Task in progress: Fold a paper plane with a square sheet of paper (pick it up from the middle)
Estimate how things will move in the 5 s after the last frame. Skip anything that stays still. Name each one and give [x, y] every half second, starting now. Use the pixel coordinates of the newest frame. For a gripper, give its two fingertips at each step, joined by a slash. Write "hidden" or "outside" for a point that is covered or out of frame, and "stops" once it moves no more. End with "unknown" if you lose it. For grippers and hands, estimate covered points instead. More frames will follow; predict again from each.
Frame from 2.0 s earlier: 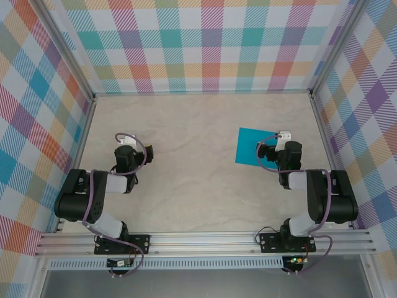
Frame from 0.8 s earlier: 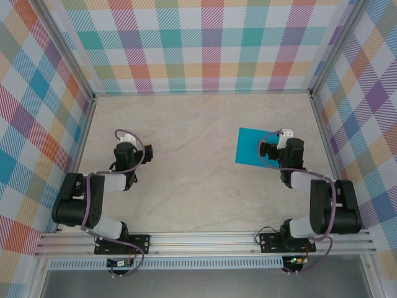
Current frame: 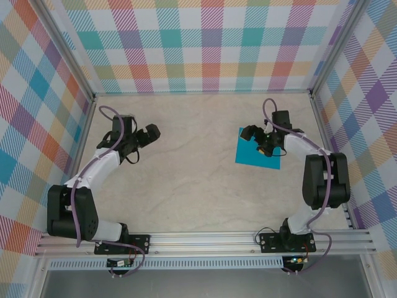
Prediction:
blue square paper sheet: [259, 148] [259, 148] [239, 160] [226, 181] [226, 181] [226, 181] [226, 180] [226, 180] [219, 177] [207, 172] [206, 171]
robot's left gripper: [139, 142]/[156, 132] [155, 148]/[172, 139] [164, 152]/[182, 143] [164, 153]/[181, 143] [159, 156]/[176, 146] [160, 157]/[176, 146] [160, 158]/[176, 147] [160, 158]/[177, 147] [168, 167]/[182, 155] [178, 170]/[186, 156] [190, 175]/[195, 167]
robot's right gripper: [242, 137]/[257, 148] [239, 137]/[254, 148] [219, 154]/[236, 161] [206, 173]/[227, 175] [214, 177]/[235, 174] [215, 181]/[235, 177] [216, 182]/[235, 179] [219, 180]/[233, 178] [202, 170]/[208, 171] [201, 167]/[207, 171] [205, 167]/[213, 172]

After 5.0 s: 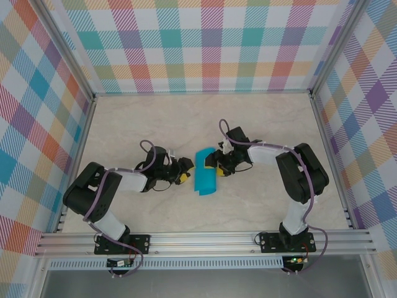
blue square paper sheet: [206, 171] [208, 172] [211, 173] [216, 175] [221, 177] [224, 179] stops
robot's left gripper: [190, 174]/[195, 167] [197, 173]/[199, 170] [201, 173]/[201, 172] [206, 173]/[206, 172] [211, 175]/[211, 175] [208, 178]/[212, 175] [203, 174]/[209, 170] [210, 172]/[214, 169] [218, 172]/[221, 171] [221, 174]/[223, 173] [223, 176]/[224, 175]
robot's right gripper: [205, 167]/[213, 172] [205, 167]/[213, 172] [209, 168]/[220, 174] [214, 170]/[228, 176] [221, 175]/[236, 181] [226, 180]/[235, 183] stops

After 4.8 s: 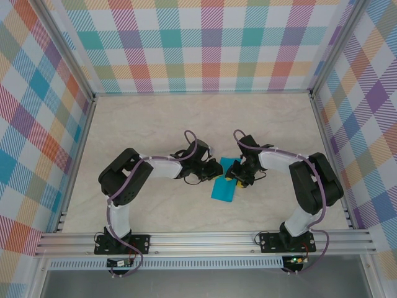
robot's right gripper: [228, 180]/[236, 185] [229, 181]/[236, 185] [228, 177]/[238, 183] [231, 165]/[233, 166] [231, 169]/[237, 172] [228, 173]/[239, 178] stops

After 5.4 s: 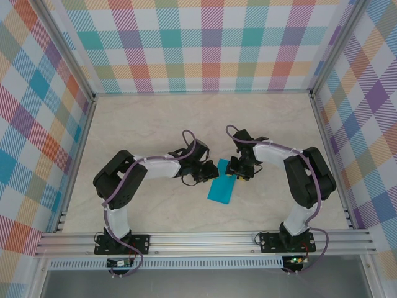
robot's right gripper: [228, 176]/[237, 179] [229, 176]/[238, 179] [229, 176]/[238, 179] [229, 176]/[238, 179] [229, 176]/[237, 179] [228, 161]/[238, 165] [225, 172]/[225, 172] [227, 179]/[227, 179] [233, 182]/[233, 182] [234, 174]/[234, 174] [235, 172]/[235, 172]

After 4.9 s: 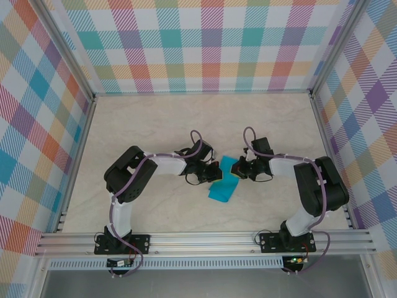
blue square paper sheet: [226, 178] [226, 178] [226, 178] [226, 179] [226, 179] [226, 180] [226, 180] [226, 180] [225, 180] [217, 177] [204, 173]
robot's left gripper: [220, 179]/[220, 179] [220, 180]/[220, 180] [220, 179]/[220, 179] [220, 179]/[220, 179] [220, 179]/[220, 179] [220, 179]/[220, 179] [220, 179]/[220, 179] [220, 179]/[220, 179] [220, 179]/[220, 179] [203, 172]/[203, 172] [199, 164]/[201, 164]
robot's right gripper: [231, 172]/[231, 172] [246, 167]/[246, 167] [234, 168]/[234, 168] [246, 158]/[246, 158] [226, 182]/[226, 182] [228, 194]/[228, 194] [235, 202]/[235, 202] [226, 199]/[227, 199] [236, 202]/[236, 202] [229, 178]/[230, 178] [210, 164]/[210, 164]

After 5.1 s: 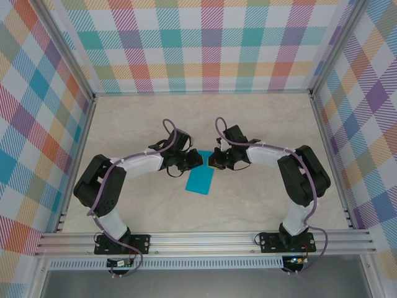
robot's left gripper: [200, 164]/[201, 163] [208, 174]/[209, 173] [211, 178]/[211, 178] [210, 179]/[210, 179] [210, 179]/[210, 179] [209, 180]/[209, 180] [209, 180]/[209, 180] [209, 180]/[209, 180] [209, 180]/[209, 180] [210, 178]/[210, 178] [214, 175]/[214, 175]
robot's right gripper: [208, 165]/[208, 165] [209, 165]/[209, 165] [209, 167]/[209, 167] [209, 167]/[209, 167] [211, 169]/[211, 169] [221, 153]/[221, 153] [211, 166]/[211, 166] [218, 157]/[218, 157] [217, 156]/[217, 156] [211, 165]/[211, 165] [211, 165]/[211, 165]

